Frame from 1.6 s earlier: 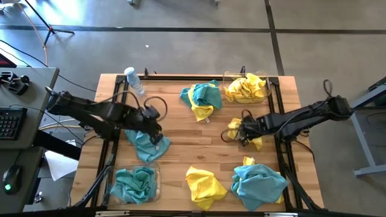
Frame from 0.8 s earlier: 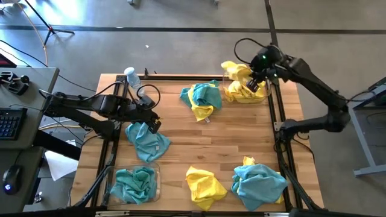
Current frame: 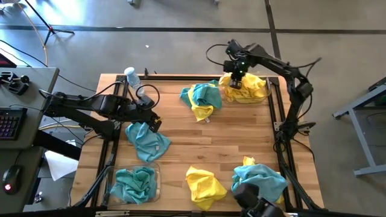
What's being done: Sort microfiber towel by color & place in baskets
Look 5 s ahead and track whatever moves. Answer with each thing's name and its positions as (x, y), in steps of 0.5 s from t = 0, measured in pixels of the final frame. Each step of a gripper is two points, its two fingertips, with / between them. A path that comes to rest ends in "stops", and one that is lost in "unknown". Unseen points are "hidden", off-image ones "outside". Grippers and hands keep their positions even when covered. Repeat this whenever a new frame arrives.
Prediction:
robot's left gripper: (156, 115)/(159, 117) (156, 115)/(159, 117) (156, 114)/(159, 117) (156, 114)/(159, 117) (156, 115)/(159, 117) (156, 115)/(159, 117) (156, 115)/(159, 118) (160, 132)/(162, 135) (170, 145)/(173, 149) (199, 158)/(201, 163) (194, 166)/(195, 171)
robot's right gripper: (232, 81)/(232, 81) (234, 84)/(234, 84) (232, 91)/(232, 91) (230, 94)/(231, 92) (233, 88)/(234, 83) (239, 81)/(241, 77) (246, 111)/(246, 111) (244, 141)/(244, 141) (251, 163)/(251, 163) (258, 171)/(258, 171) (258, 179)/(258, 175)

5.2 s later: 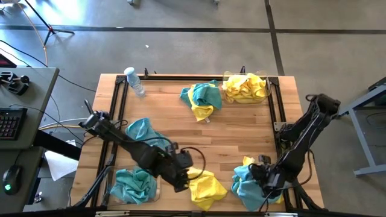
light blue microfiber towel: (257, 186) (242, 179) (210, 155) (195, 148) (191, 152) (191, 152) (190, 153) (190, 153) (184, 154) (173, 155) (163, 156)
robot's left gripper: (187, 164)/(188, 169) (169, 153)/(170, 157) (175, 140)/(176, 145) (184, 138)/(184, 146) (185, 135)/(185, 147) (185, 136)/(185, 147) (185, 135)/(185, 146) (185, 135)/(185, 146) (186, 136)/(186, 147) (186, 140)/(187, 148) (174, 146)/(174, 147)
robot's right gripper: (257, 184)/(256, 179) (250, 180)/(250, 180) (223, 151)/(223, 151) (199, 145)/(199, 145) (196, 148)/(196, 148) (196, 147)/(196, 147) (196, 148)/(196, 148) (196, 148)/(196, 148) (189, 144)/(189, 144) (185, 139)/(185, 139) (192, 143)/(193, 138)

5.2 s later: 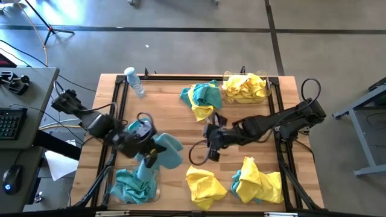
light blue microfiber towel: (159, 156) (144, 175) (130, 194) (139, 185) stops
robot's left gripper: (165, 148)/(165, 148) (151, 171)/(151, 171) (138, 187)/(138, 187) (149, 167)/(149, 167) (153, 181)/(153, 181) (152, 181)/(154, 181) (148, 183)/(152, 184) (143, 180)/(147, 181) (138, 180)/(142, 181) (138, 181)/(142, 183) (134, 176)/(138, 178)
robot's right gripper: (204, 142)/(205, 137) (220, 150)/(220, 150) (224, 153)/(224, 153) (223, 155)/(223, 155) (223, 155)/(223, 155) (223, 155)/(223, 155) (223, 155)/(223, 155) (223, 155)/(223, 155) (222, 154)/(222, 154) stops

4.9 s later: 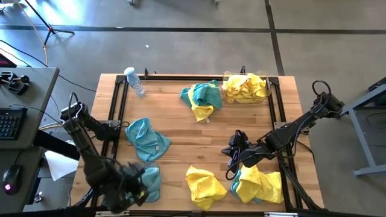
robot's left gripper: (142, 184)/(145, 187) (139, 182)/(142, 185) (133, 183)/(137, 185) (139, 183)/(143, 186) (138, 182)/(144, 186) (126, 183)/(134, 188) (118, 183)/(128, 187) (119, 171)/(128, 175) (130, 178)/(140, 182) (134, 184)/(143, 186) (133, 185)/(142, 188)

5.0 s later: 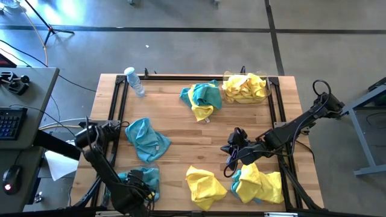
teal microfiber towel: (207, 95) (207, 95) (207, 95) (207, 95) (207, 95) (207, 95) (207, 96) (206, 96) (198, 97) (196, 126) (193, 138)
robot's left gripper: (132, 185)/(142, 187) (127, 174)/(136, 177) (141, 149)/(148, 157) (159, 132)/(163, 140) (153, 114)/(158, 121) (149, 104)/(156, 109) (149, 103)/(156, 108) (151, 107)/(157, 112) (153, 117)/(159, 123) (162, 133)/(164, 141) (184, 143)/(183, 154)
robot's right gripper: (221, 149)/(221, 149) (221, 149)/(221, 149) (216, 142)/(216, 142) (214, 131)/(214, 131) (209, 99)/(211, 96) (207, 85)/(209, 81) (210, 90)/(211, 86) (204, 95)/(204, 94) (201, 96)/(201, 96) (201, 116)/(201, 116) (189, 142)/(189, 142)

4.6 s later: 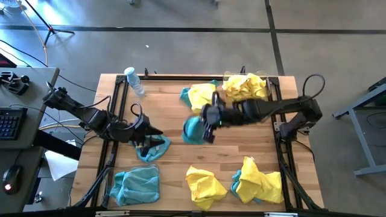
teal microfiber towel: (195, 130) (193, 139) (190, 147) (185, 151) (160, 174) (136, 193) (122, 198) (120, 197) (119, 198) stops
robot's left gripper: (163, 133)/(165, 141) (186, 143)/(185, 154) (191, 142)/(193, 150) (188, 146)/(188, 146) (169, 155)/(169, 155) (140, 183)/(140, 183) (122, 180)/(122, 180) (115, 175)/(115, 175) (121, 182)/(121, 182) (123, 185)/(123, 185) (125, 183)/(125, 183)
robot's right gripper: (200, 120)/(200, 120) (188, 143)/(188, 143) (188, 144)/(188, 144) (205, 141)/(205, 137) (227, 137)/(228, 137) (232, 136)/(232, 136) (227, 136)/(227, 136) (227, 133)/(227, 133) (225, 132)/(225, 132) (220, 136)/(220, 136) (219, 136)/(219, 136)

